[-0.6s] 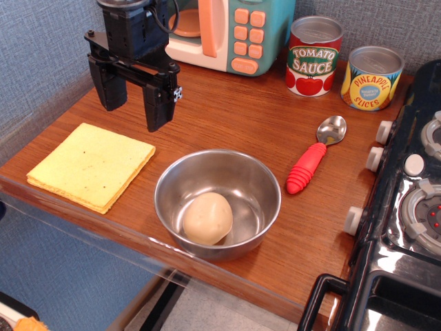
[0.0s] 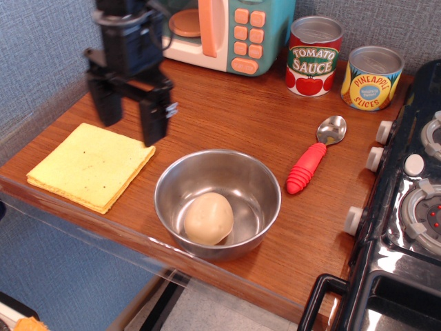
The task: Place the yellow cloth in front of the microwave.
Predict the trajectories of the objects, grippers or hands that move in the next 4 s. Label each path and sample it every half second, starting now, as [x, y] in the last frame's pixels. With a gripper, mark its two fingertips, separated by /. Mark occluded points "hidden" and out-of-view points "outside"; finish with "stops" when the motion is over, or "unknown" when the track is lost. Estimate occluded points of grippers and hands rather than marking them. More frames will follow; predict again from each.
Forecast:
yellow folded cloth: [92, 167] [92, 167] [93, 167] [99, 163] [123, 138] [147, 114] [171, 89] [191, 97] [195, 99]
black robot gripper: [111, 123]/[153, 143] [98, 137]/[137, 157] [85, 152]/[121, 170] [79, 159]/[113, 176] [105, 135]/[137, 150] [130, 111]/[162, 124] [155, 87]/[186, 99] [175, 68]/[210, 79] [166, 52]/[204, 63]

